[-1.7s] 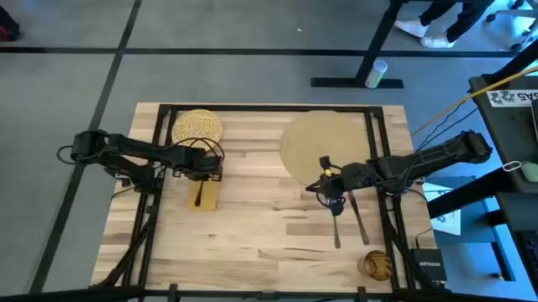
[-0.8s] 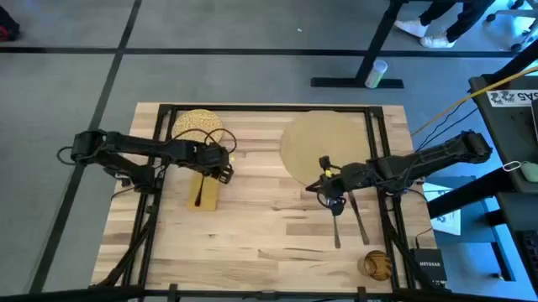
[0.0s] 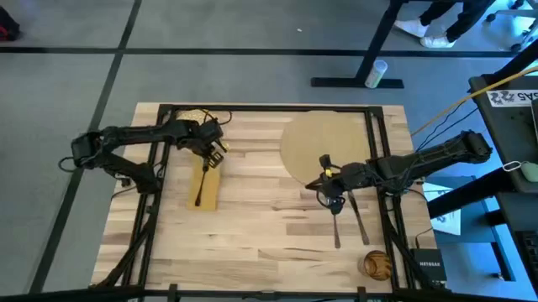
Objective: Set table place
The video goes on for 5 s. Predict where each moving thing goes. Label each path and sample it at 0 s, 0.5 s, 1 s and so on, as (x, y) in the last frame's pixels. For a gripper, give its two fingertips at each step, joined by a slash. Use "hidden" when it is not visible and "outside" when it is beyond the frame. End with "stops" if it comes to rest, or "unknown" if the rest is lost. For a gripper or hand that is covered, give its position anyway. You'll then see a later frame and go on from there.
metal spoon: (335, 221) (335, 221) (335, 221) (335, 221) (335, 221) (332, 222) (327, 225) (325, 226) (326, 227) (326, 227) (320, 218)
left gripper: (227, 151)/(222, 154) (238, 154)/(235, 157) (250, 157)/(247, 160) (260, 157)/(258, 161) (265, 159)/(263, 163) (269, 163)/(266, 167) (270, 170)/(266, 174) (270, 169)/(266, 174) (270, 170)/(266, 175) (269, 171)/(266, 175) (269, 177)/(265, 181)
right gripper: (306, 186)/(308, 189) (315, 189)/(319, 192) (323, 191)/(329, 195) (328, 195)/(337, 197) (328, 196)/(338, 199) (326, 198)/(335, 200) (319, 200)/(329, 202) (312, 209)/(321, 212) (313, 215)/(321, 215) (315, 221)/(321, 219) (311, 215)/(315, 211)

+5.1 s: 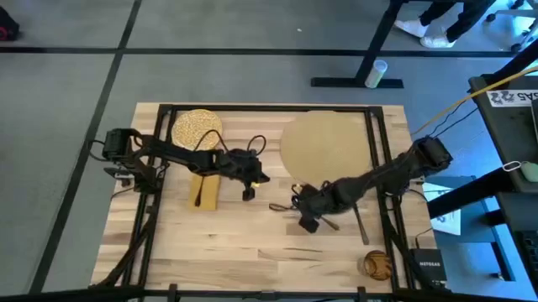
metal spoon: (318, 215) (324, 180) (343, 159) (350, 150) (357, 148) stops
right gripper: (309, 211)/(313, 208) (315, 175)/(319, 173) (337, 154)/(340, 152) (346, 144)/(350, 143) (353, 143)/(357, 141) (350, 143)/(354, 141) (349, 142)/(354, 141) (349, 142)/(356, 140) (349, 141)/(357, 138) (350, 139)/(359, 137) (348, 148)/(357, 146)

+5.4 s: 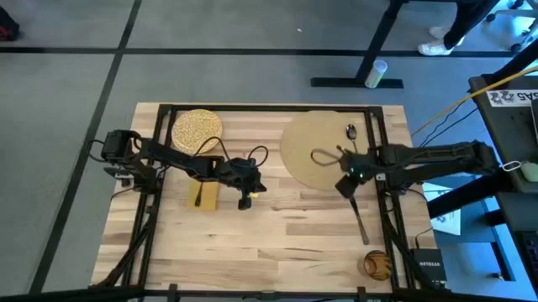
metal table knife: (358, 216) (358, 216) (356, 217) (347, 225) (338, 237) (333, 243) (331, 243) (327, 236) (321, 223) (315, 210) (311, 208)
left gripper: (266, 189)/(262, 192) (267, 189)/(263, 192) (267, 194)/(264, 197) (266, 202)/(263, 206) (264, 211)/(261, 215) (264, 216)/(260, 220) (263, 216)/(260, 219) (262, 215)/(259, 219) (263, 215)/(259, 218) (263, 214)/(260, 217) (265, 203)/(263, 207)
right gripper: (348, 172)/(356, 169) (349, 202)/(357, 199) (347, 211)/(355, 208) (338, 218)/(345, 214) (330, 227)/(336, 222) (322, 233)/(328, 227) (317, 232)/(322, 228) (315, 227)/(318, 224) (312, 218)/(315, 215) (309, 209)/(311, 206) (306, 208)/(308, 204)

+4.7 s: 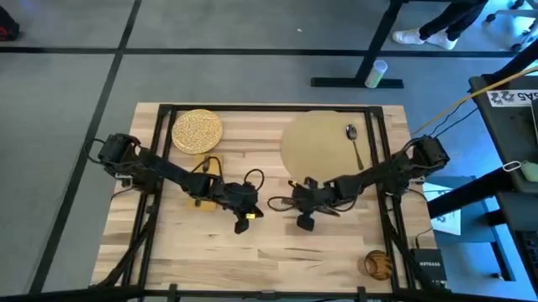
metal table knife: (313, 206) (311, 208) (311, 209) (310, 208) (308, 207) (307, 207) (305, 211) (306, 211) (306, 211) (297, 216) (293, 219)
left gripper: (263, 214)/(260, 217) (269, 200)/(266, 203) (283, 195)/(280, 198) (288, 200)/(285, 203) (287, 208)/(284, 212) (287, 218)/(284, 222) (288, 234)/(285, 237) (290, 228)/(287, 232) (292, 221)/(288, 226) (289, 220)/(285, 224) (283, 222)/(280, 226)
right gripper: (308, 206)/(310, 203) (306, 208)/(307, 205) (304, 209)/(306, 205) (304, 208)/(306, 205) (305, 209)/(304, 206) (306, 210)/(304, 206) (308, 210)/(306, 206) (310, 208)/(307, 206) (312, 207)/(308, 205) (306, 208)/(303, 206) (303, 209)/(300, 207)

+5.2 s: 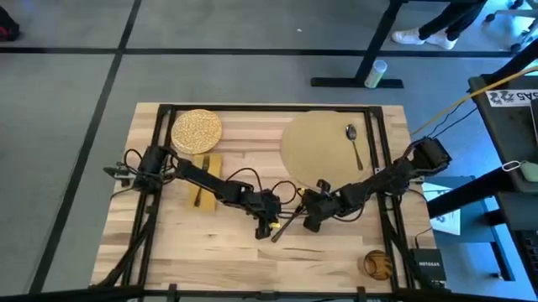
metal table knife: (292, 220) (292, 220) (291, 221) (289, 227) stops
left gripper: (281, 224)/(277, 228) (283, 230)/(277, 240) (285, 229)/(278, 239) (287, 230)/(281, 239) (288, 230)/(282, 239) (289, 224)/(284, 233) (290, 214)/(285, 224) (289, 214)/(284, 224) (288, 214)/(283, 224) (290, 210)/(285, 219) (289, 208)/(284, 217)

